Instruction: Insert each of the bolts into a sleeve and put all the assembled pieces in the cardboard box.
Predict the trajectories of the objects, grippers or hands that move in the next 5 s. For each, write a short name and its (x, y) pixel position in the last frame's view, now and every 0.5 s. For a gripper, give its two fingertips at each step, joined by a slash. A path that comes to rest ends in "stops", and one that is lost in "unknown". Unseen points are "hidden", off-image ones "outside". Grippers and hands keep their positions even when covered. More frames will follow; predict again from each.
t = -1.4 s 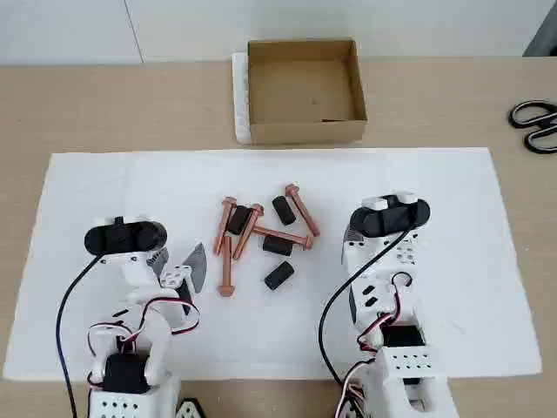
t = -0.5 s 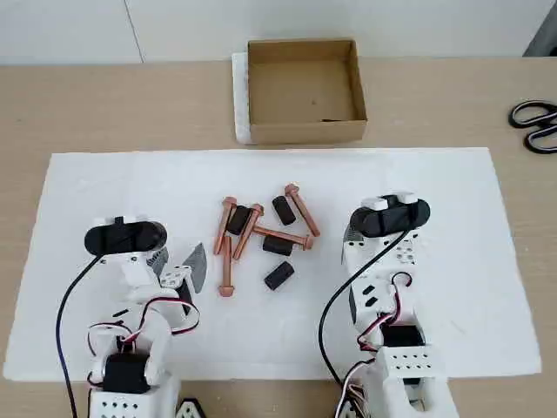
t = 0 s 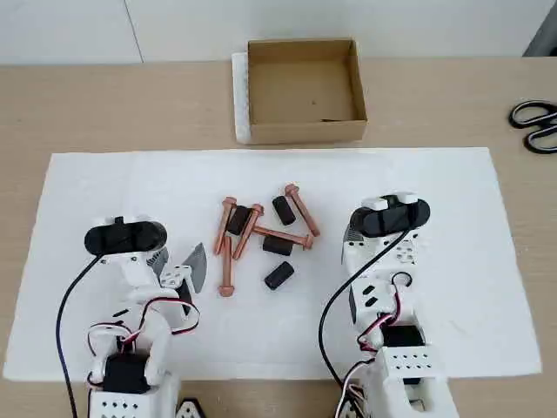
left gripper: (165, 247)/(202, 243) (165, 247)/(202, 243) (165, 247)/(202, 243) (165, 247)/(202, 243) (165, 247)/(202, 243) (170, 247)/(206, 242) (151, 246)/(188, 239) (121, 229)/(161, 221) (113, 204)/(158, 195) stops
right gripper: (351, 225)/(363, 221) (351, 225)/(363, 221) (351, 225)/(363, 221) (351, 225)/(364, 221) (365, 218)/(394, 213) (388, 196)/(430, 191) (394, 173)/(437, 170) (379, 165)/(417, 163) (319, 187)/(351, 181) (285, 203)/(314, 195) (271, 212)/(298, 203)

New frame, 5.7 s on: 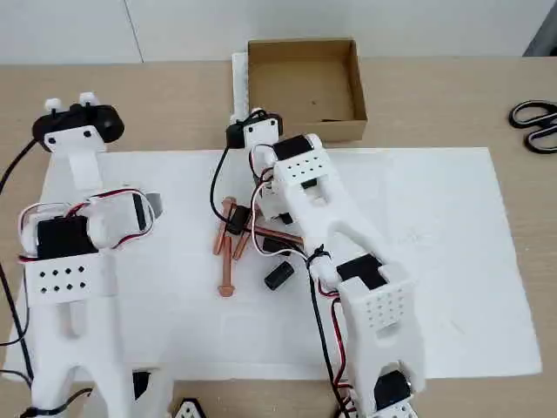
black cylindrical sleeve: (283, 210) (313, 185) (344, 159) (364, 178) (387, 208) (387, 209) (386, 209) (386, 209) (386, 209) (381, 209) (379, 209)
copper-colored bolt: (224, 225) (224, 225) (224, 225) (224, 225) (224, 225) (224, 225) (224, 225) (224, 225) (222, 225) (213, 223) (207, 224)
left gripper: (115, 206)/(159, 197) (121, 206)/(165, 198) (127, 206)/(170, 199) (146, 209)/(187, 206) (159, 204)/(198, 204) (199, 194)/(234, 197) (202, 199)/(233, 203) (204, 199)/(234, 202) (202, 207)/(233, 210) (203, 209)/(221, 211) (204, 210)/(215, 212)
right gripper: (275, 212)/(291, 205) (305, 185)/(322, 179) (334, 159)/(352, 154) (354, 179)/(372, 174) (378, 209)/(396, 205) (378, 210)/(396, 206) (377, 210)/(395, 206) (377, 210)/(395, 206) (377, 210)/(395, 206) (371, 210)/(390, 205) (369, 210)/(387, 205)

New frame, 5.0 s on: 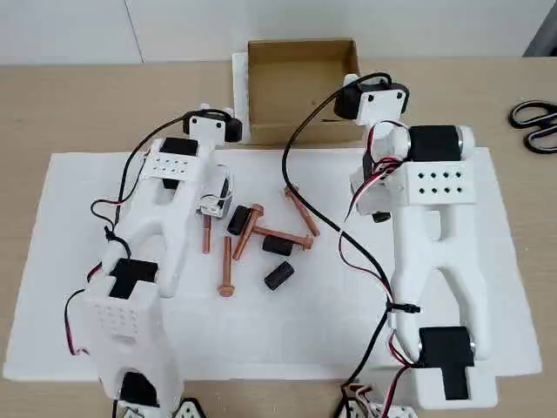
black cylindrical sleeve: (379, 209) (379, 209) (379, 208) (379, 207) (401, 165) hidden hidden (391, 219) (386, 216) (353, 196) (312, 219)
copper-colored bolt: (207, 224) (209, 223) (207, 220) (199, 195) (198, 187) (199, 180) (211, 178) (229, 181) (226, 172) (178, 117) (217, 153)
left gripper: (204, 210)/(215, 212) (207, 208)/(218, 211) (206, 204)/(218, 206) (198, 176)/(210, 179) (196, 169)/(207, 172) (196, 160)/(208, 162) (209, 155)/(221, 158) (229, 158)/(241, 161) (225, 148)/(238, 152) (172, 89)/(189, 89) (213, 124)/(229, 126)
right gripper: (369, 210)/(387, 205) (369, 210)/(387, 205) (369, 209)/(387, 204) (370, 208)/(388, 203) (389, 166)/(413, 160) (397, 180)/(422, 173) (390, 201)/(414, 194) (379, 219)/(402, 211) (374, 214)/(398, 207) (342, 191)/(365, 183) (299, 216)/(321, 206)

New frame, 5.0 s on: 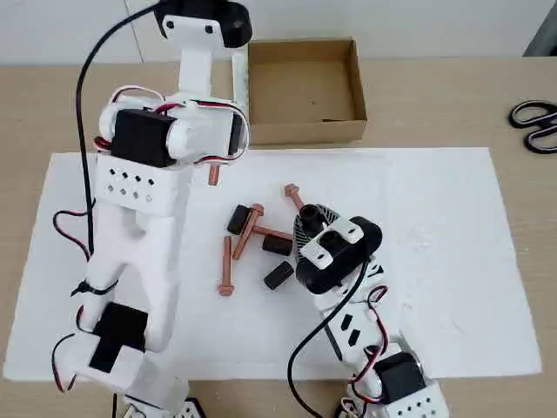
black cylindrical sleeve: (312, 219) (315, 212) (318, 205) (321, 199) stops
copper-colored bolt: (217, 153) (229, 157) (242, 161) (258, 162) (291, 156) (305, 151) (306, 147) (310, 151) (319, 155) (320, 163) (319, 169)
left gripper: (213, 124)/(229, 126) (224, 132)/(240, 134) (234, 141)/(252, 142) (249, 147)/(268, 148) (283, 140)/(304, 143) (296, 134)/(320, 137) (295, 127)/(322, 131) (298, 131)/(325, 134) (307, 135)/(334, 139) (310, 143)/(335, 147) (308, 149)/(332, 154)
right gripper: (299, 216)/(321, 206) (302, 209)/(325, 199) (306, 201)/(328, 191) (308, 195)/(331, 185) stops

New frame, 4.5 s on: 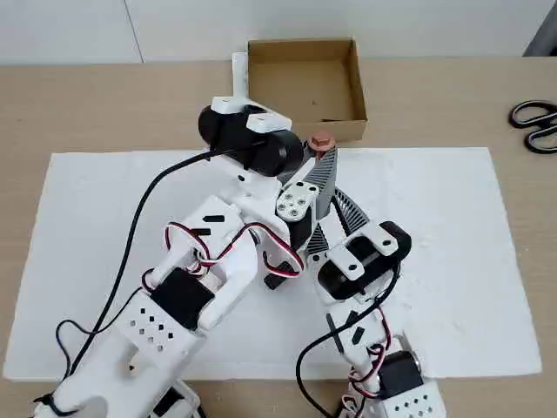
black cylindrical sleeve: (321, 200) (320, 200) (319, 200) (318, 200) (319, 200) (319, 200) (319, 201) (320, 202) (352, 136) (377, 83) hidden
copper-colored bolt: (320, 163) (319, 169) (317, 175) (318, 185) (319, 188) (319, 195) (320, 203) (320, 204) (352, 137) (377, 84) hidden
left gripper: (310, 143)/(335, 147) (308, 149)/(332, 154) (305, 156)/(329, 160) (307, 167)/(330, 172) (308, 169)/(331, 173) (309, 178)/(332, 182) (305, 186)/(335, 195) (250, 138)/(302, 155) (159, 181)/(211, 182) (87, 219)/(139, 207) (93, 236)/(144, 225)
right gripper: (308, 196)/(331, 186) (307, 196)/(330, 186) (306, 196)/(329, 186) (305, 196)/(328, 186) (306, 196)/(329, 186) (307, 196)/(330, 187) (307, 196)/(330, 185) (307, 196)/(331, 185) (338, 130)/(365, 120) (355, 71)/(382, 63) (323, 52)/(340, 47)

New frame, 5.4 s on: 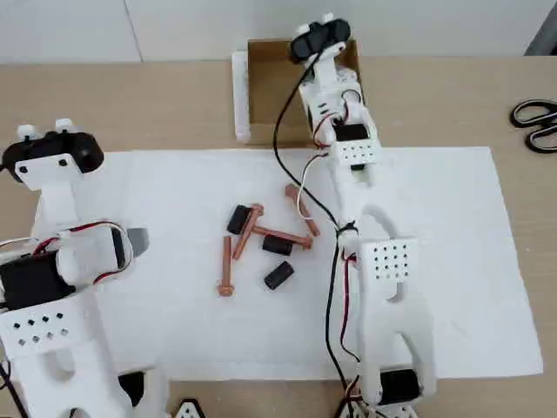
left gripper: (95, 242)/(146, 232) (95, 242)/(147, 232) (97, 245)/(148, 235) (111, 243)/(162, 238) (126, 242)/(175, 242) (151, 233)/(197, 237) (185, 222)/(225, 227) (189, 247)/(223, 255) (167, 261)/(206, 266) (139, 256)/(184, 256) (137, 256)/(183, 257)
right gripper: (315, 72)/(331, 67) (313, 84)/(329, 78) (312, 76)/(346, 60) (326, 61)/(371, 45) (340, 46)/(397, 30) (359, 91)/(422, 76) (382, 207)/(439, 195) (385, 230)/(435, 222) (363, 237)/(409, 228) (334, 234)/(376, 224) (365, 212)/(409, 208)

